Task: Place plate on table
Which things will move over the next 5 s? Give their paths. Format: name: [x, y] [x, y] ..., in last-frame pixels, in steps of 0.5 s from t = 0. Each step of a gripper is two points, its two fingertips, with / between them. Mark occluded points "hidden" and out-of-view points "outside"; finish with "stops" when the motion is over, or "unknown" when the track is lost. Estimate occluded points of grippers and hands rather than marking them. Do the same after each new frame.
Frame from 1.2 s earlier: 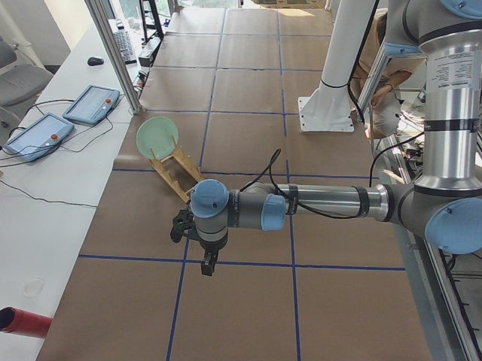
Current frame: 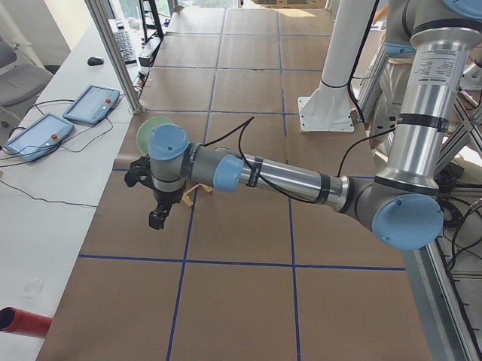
pale green plate: [157, 138] [157, 138] [157, 138] [157, 138] [157, 138] [157, 138] [157, 138] [155, 136] [150, 118] [165, 107] [193, 100]
black robot gripper: [155, 229]/[158, 226] [150, 191]/[153, 188] [144, 153]/[148, 151] [144, 137]/[148, 135] [148, 137]/[151, 135] [149, 136]/[153, 134] [147, 134]/[150, 131] [145, 131]/[148, 129] [139, 111]/[142, 109] [154, 97]/[156, 94] [181, 86]/[183, 83]

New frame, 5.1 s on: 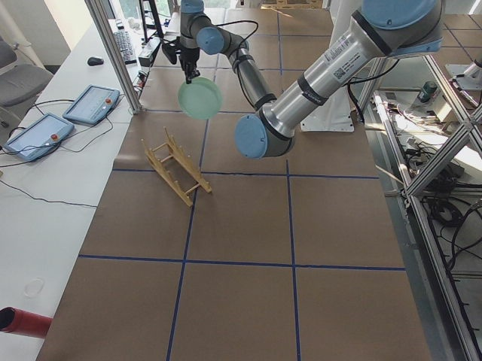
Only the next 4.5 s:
pale green plate: [200, 99] [221, 117] [241, 136] [245, 140] stops
black robot gripper: [188, 83]/[190, 80] [212, 104]/[213, 101] [235, 125]/[236, 122] [228, 123]/[229, 120] [215, 116]/[216, 114] [183, 155]/[185, 152] [183, 211]/[186, 208] [203, 267]/[206, 263] [203, 265]/[206, 262] [203, 262]/[205, 259]

